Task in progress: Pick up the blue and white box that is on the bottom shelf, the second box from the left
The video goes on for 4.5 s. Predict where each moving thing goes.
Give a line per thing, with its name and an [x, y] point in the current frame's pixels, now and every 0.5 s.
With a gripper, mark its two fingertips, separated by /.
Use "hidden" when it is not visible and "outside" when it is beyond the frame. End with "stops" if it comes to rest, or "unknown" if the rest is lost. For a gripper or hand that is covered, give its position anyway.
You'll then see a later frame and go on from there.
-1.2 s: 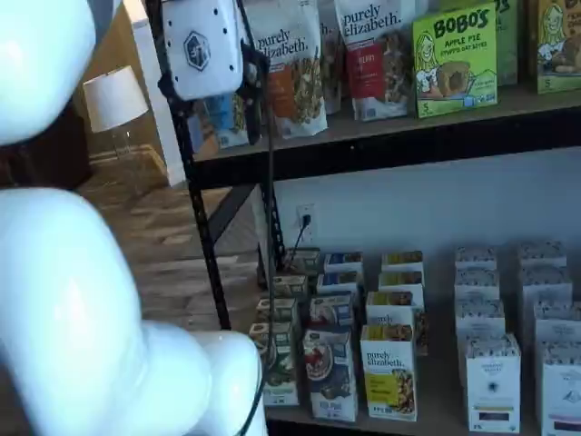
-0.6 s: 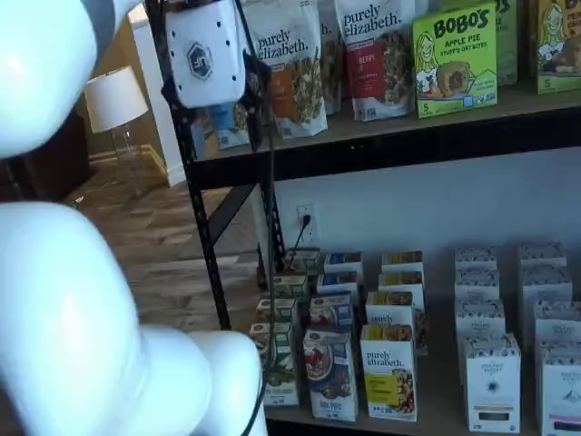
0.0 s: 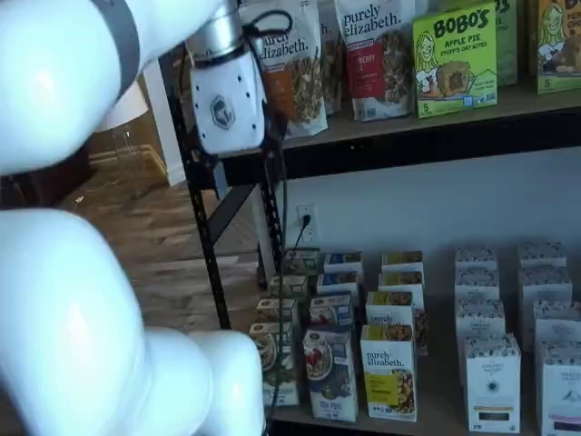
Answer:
gripper: [224, 189]/[273, 183] [232, 231]/[278, 228] [243, 277]/[286, 276] [256, 309]/[297, 308] [263, 325]/[302, 326] [269, 331]/[307, 332] [274, 330]/[310, 332] [279, 329]/[313, 330] [291, 330]/[324, 330] [303, 327]/[334, 326]

